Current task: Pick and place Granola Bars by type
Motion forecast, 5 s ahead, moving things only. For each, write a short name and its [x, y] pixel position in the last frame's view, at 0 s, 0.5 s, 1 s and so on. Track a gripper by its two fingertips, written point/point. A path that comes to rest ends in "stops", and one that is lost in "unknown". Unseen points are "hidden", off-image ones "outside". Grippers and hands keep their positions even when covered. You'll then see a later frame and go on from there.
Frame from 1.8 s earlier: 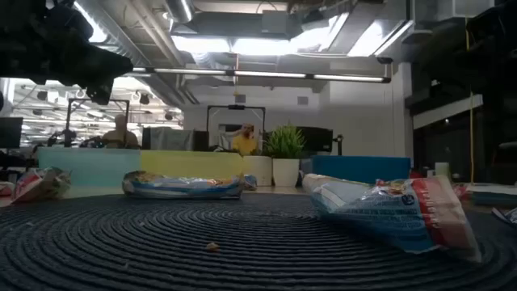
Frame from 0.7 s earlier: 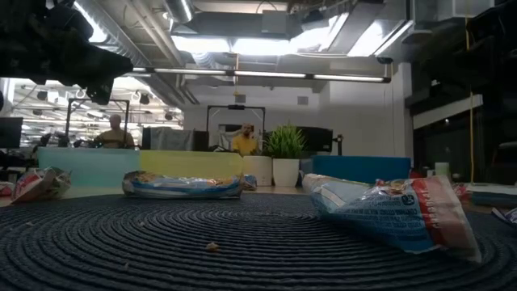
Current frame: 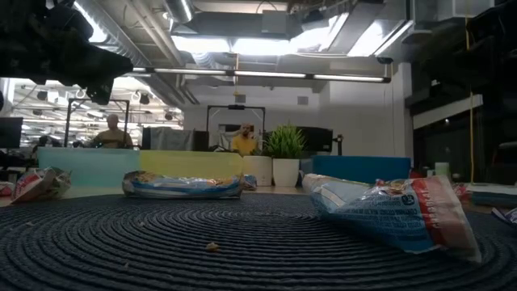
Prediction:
robot's left gripper: [132, 67]/[130, 64] [132, 67]/[130, 64] [132, 67]/[130, 64] [132, 67]/[130, 64] [132, 67]/[130, 64] [132, 67]/[130, 64] [135, 69]/[133, 66] [140, 73]/[139, 71] [145, 64]/[145, 61] [140, 26]/[139, 23] outside
robot's right gripper: [423, 63]/[422, 64] [423, 63]/[422, 64] [423, 63]/[422, 64] [423, 63]/[422, 64] [423, 63]/[422, 64] [423, 63]/[422, 64] [423, 63]/[422, 64] [423, 61]/[422, 61] [413, 47]/[412, 48] [409, 39]/[409, 40] [399, 4]/[398, 5]

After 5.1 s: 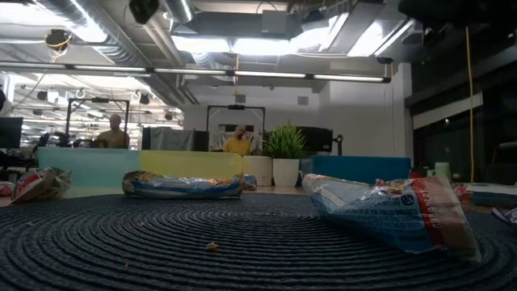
blue wrapped granola bar: [183, 185] [183, 185] [183, 185] [183, 185] [184, 185] [187, 185] [189, 183] [202, 139] [228, 50] [211, 33] [216, 86]
robot's left gripper: outside [191, 42]/[190, 36] [179, 108]/[172, 89] [166, 167]/[155, 160] [153, 196]/[139, 194] [155, 196]/[144, 193] [159, 180]/[155, 179] [170, 140]/[170, 140] [221, 28]/[221, 27] [197, 41]/[197, 41] [205, 97]/[205, 97]

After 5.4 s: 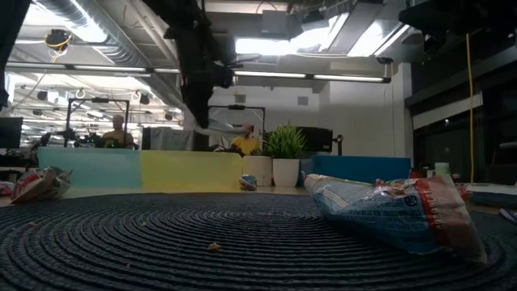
blue wrapped granola bar: [220, 128] [199, 160] [192, 173] stops
robot's left gripper: [204, 127]/[204, 127] [185, 157]/[185, 157] [183, 168]/[183, 168] [179, 173]/[179, 172] [180, 173]/[180, 172] [186, 153]/[188, 152] [178, 78]/[179, 73] [100, 72]/[104, 63] [4, 105]/[12, 97] outside outside

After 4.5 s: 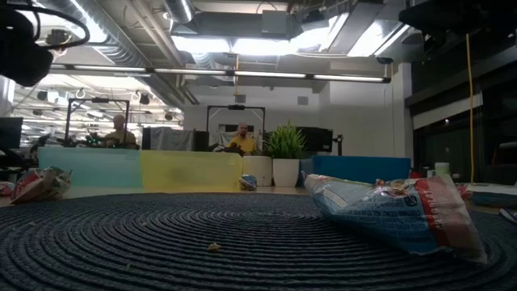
red and white wrapped granola bar: [6, 189] [6, 189] [6, 189] [6, 185] [15, 146] [97, 45] [131, 53] [123, 88] [120, 118] [120, 145] [121, 167]
robot's left gripper: outside outside outside outside outside [123, 41]/[124, 38] [158, 60]/[159, 58] [131, 93]/[132, 93] [141, 122]/[141, 122] [136, 149]/[137, 149] [138, 167]/[139, 167]

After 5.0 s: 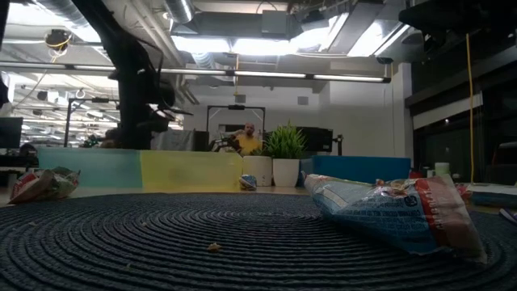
robot's left gripper: [138, 167]/[139, 167] [135, 173]/[137, 173] [132, 170]/[137, 170] [138, 138]/[143, 136] [153, 110]/[157, 105] [150, 77]/[152, 70] outside outside outside [81, 44]/[99, 32] [68, 147]/[108, 135]

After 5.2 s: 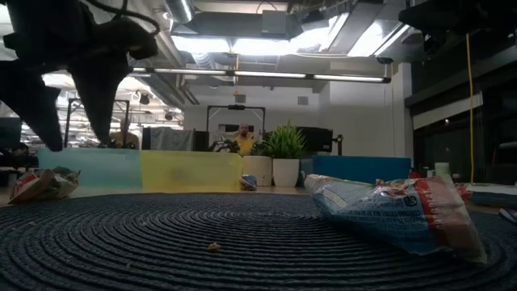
red and green wrapped granola bar: [44, 185] [46, 186] [50, 173] [57, 150] [68, 123] [95, 73] [121, 23] [119, 42] [124, 75] [123, 115] [117, 146]
robot's left gripper: [60, 151]/[101, 142] [20, 169]/[65, 166] [25, 202]/[70, 195] [33, 200]/[45, 198] [75, 119]/[79, 117] [116, 73]/[119, 70] [118, 31]/[119, 30] [108, 45]/[109, 44] [119, 82]/[121, 81] [132, 108]/[133, 108] [115, 151]/[117, 151]

